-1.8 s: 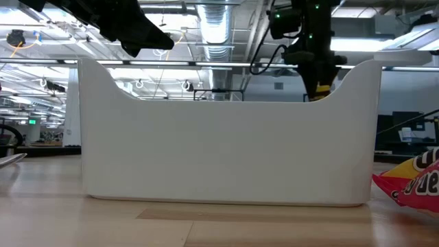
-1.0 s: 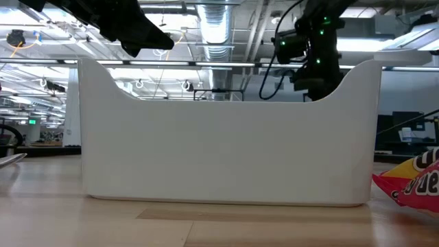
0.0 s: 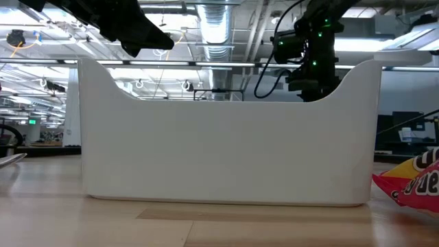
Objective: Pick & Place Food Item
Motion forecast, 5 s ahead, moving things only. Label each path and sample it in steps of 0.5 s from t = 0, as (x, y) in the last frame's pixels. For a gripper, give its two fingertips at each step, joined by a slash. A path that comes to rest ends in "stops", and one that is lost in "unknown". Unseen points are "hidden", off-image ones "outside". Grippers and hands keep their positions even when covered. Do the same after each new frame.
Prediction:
robot's right gripper: (316, 123)/(327, 121) (316, 123)/(328, 120) (315, 122)/(327, 120) (315, 122)/(327, 120) (315, 122)/(328, 120) (323, 123)/(337, 119) (323, 119)/(334, 113) (318, 89)/(328, 88) (320, 69)/(326, 73) (342, 53)/(352, 67) (391, 29)/(410, 52)

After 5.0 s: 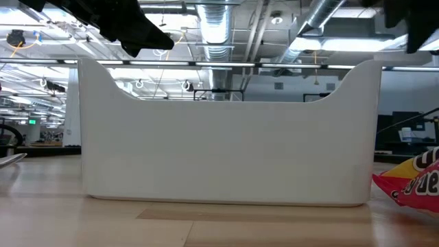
robot's right gripper: (391, 29)/(410, 52) outside outside outside outside outside (420, 99)/(430, 102) (409, 92)/(412, 95) outside outside outside

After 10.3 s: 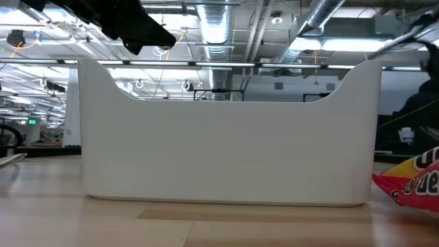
metal fork: (434, 134) (390, 60) (331, 40) (309, 27) (292, 26) (272, 38) (276, 45) (248, 50) (238, 55) hidden hidden
robot's right gripper: outside (398, 67)/(399, 67) (324, 41)/(324, 41) outside outside outside (251, 11)/(251, 12) (243, 58)/(243, 58) (248, 66)/(247, 66) (247, 66)/(246, 68) (241, 66)/(240, 68)

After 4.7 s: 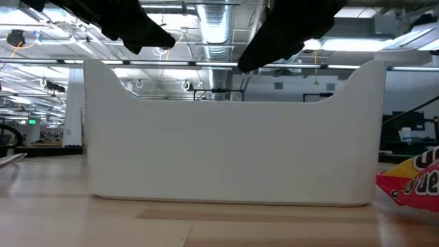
robot's right gripper: (243, 65)/(242, 67) (242, 65)/(241, 65) (246, 42)/(246, 42) (274, 58)/(274, 58) (309, 87)/(309, 86) (335, 97)/(335, 97) (320, 101)/(320, 101) (284, 101)/(284, 101) (271, 97)/(271, 97) (252, 111)/(255, 112) (253, 117)/(257, 118)

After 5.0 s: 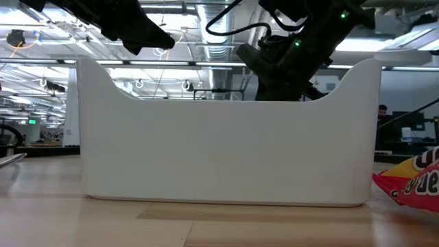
robot's right gripper: (253, 117)/(257, 118) (248, 117)/(264, 122) (245, 118)/(265, 125) (237, 114)/(256, 122) (236, 115)/(254, 122) (235, 114)/(253, 120) (236, 115)/(252, 119) (233, 127)/(250, 130) stops

